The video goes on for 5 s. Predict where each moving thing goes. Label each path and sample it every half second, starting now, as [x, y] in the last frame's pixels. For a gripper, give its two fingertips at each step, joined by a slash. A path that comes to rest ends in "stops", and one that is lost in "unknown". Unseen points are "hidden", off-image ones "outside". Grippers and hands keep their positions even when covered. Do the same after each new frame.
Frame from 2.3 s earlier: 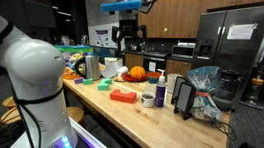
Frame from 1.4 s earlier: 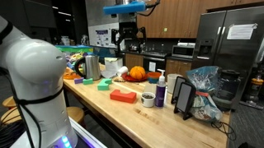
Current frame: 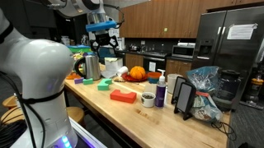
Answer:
gripper: [114, 55]/[100, 58] [105, 60]/[92, 63] [105, 61]/[92, 64] [104, 62]/[91, 64] [100, 67]/[88, 68] [99, 73]/[89, 75] [107, 75]/[97, 78] [108, 77]/[98, 80] [111, 77]/[101, 80] [113, 77]/[104, 81] [115, 77]/[106, 81]

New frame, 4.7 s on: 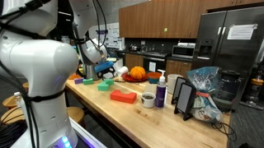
green foam arch block: [106, 85] [107, 85] [107, 86] [107, 86] [108, 86] [108, 86] [108, 86] [108, 86] [109, 86] [112, 87] [112, 87]
gripper: [114, 77]/[105, 81] [116, 77]/[107, 81] [118, 77]/[109, 81] [118, 77]/[109, 81] [118, 77]/[109, 81] [117, 77]/[108, 82] [114, 78]/[105, 82] [113, 78]/[105, 83] [116, 79]/[108, 84] [118, 77]/[110, 84] [117, 74]/[109, 81]

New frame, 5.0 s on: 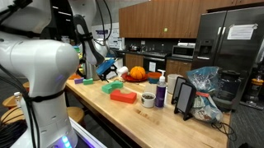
gripper: [117, 74]/[109, 81] [118, 73]/[109, 79] [123, 75]/[113, 80] [122, 76]/[112, 80] [122, 79]/[112, 83] [122, 78]/[112, 82] [123, 78]/[113, 82] [124, 78]/[114, 82] [126, 77]/[117, 82] [127, 77]/[118, 82] [128, 76]/[119, 81]

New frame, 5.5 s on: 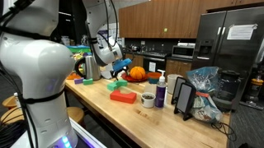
gripper: [127, 74]/[118, 80] [121, 74]/[111, 79] [122, 74]/[112, 79] [130, 79]/[118, 83] [133, 84]/[121, 88] [134, 84]/[122, 88] [134, 84]/[122, 88] [135, 85]/[123, 89] [140, 87]/[127, 92] [143, 91]/[130, 95] [145, 91]/[132, 96]

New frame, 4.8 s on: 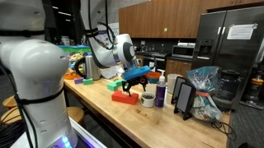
red foam arch block: [125, 97] [125, 97] [124, 96] [123, 95] [122, 94] [121, 94] [121, 94] [123, 93] [124, 91] stops
gripper: [144, 91]/[131, 96] [145, 91]/[132, 96] [144, 90]/[132, 96] [142, 88]/[131, 94] [139, 86]/[128, 92] [137, 86]/[127, 92] [136, 85]/[127, 92] [137, 84]/[129, 91] [138, 82]/[131, 89] [138, 81]/[132, 88] [139, 79]/[132, 87]

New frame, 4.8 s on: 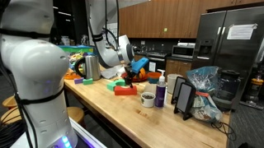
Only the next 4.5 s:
gripper: [139, 80]/[132, 87] [138, 80]/[131, 87] [137, 81]/[130, 90] [139, 81]/[130, 90] [138, 84]/[129, 93] [138, 85]/[130, 94] [140, 86]/[133, 93] [143, 86]/[135, 94] [143, 86]/[135, 94] [142, 84]/[135, 92]

